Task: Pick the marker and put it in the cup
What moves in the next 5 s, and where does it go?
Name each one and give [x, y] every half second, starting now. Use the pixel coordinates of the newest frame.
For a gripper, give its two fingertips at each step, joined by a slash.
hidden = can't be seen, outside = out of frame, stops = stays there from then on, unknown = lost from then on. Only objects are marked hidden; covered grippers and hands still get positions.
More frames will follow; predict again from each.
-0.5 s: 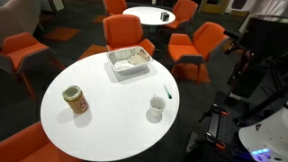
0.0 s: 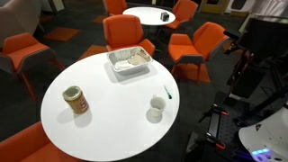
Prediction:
green marker: [168, 92] [168, 92] [168, 92] [168, 92] [168, 92] [168, 92] [168, 92] [168, 92] [164, 91] [161, 88] [159, 84]
gripper: [229, 85]/[227, 103] [228, 85]/[226, 103] [197, 82]/[184, 89] [189, 81]/[174, 83] [183, 83]/[169, 85] [177, 86]/[165, 89] [175, 91]/[165, 93] [170, 93]/[161, 96] [166, 92]/[162, 93] [163, 89]/[162, 90] [159, 82]/[157, 82]

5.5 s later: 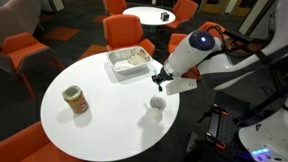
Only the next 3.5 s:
green marker: [158, 81] [161, 87] [165, 91] [162, 96] [158, 101] [156, 104] stops
gripper: [159, 82]/[157, 83] [163, 92]/[162, 93] [166, 95]/[164, 95] [161, 96]/[159, 97] [159, 97]/[154, 99] [164, 93]/[151, 97] [167, 92]/[154, 97] [169, 77]/[159, 87]

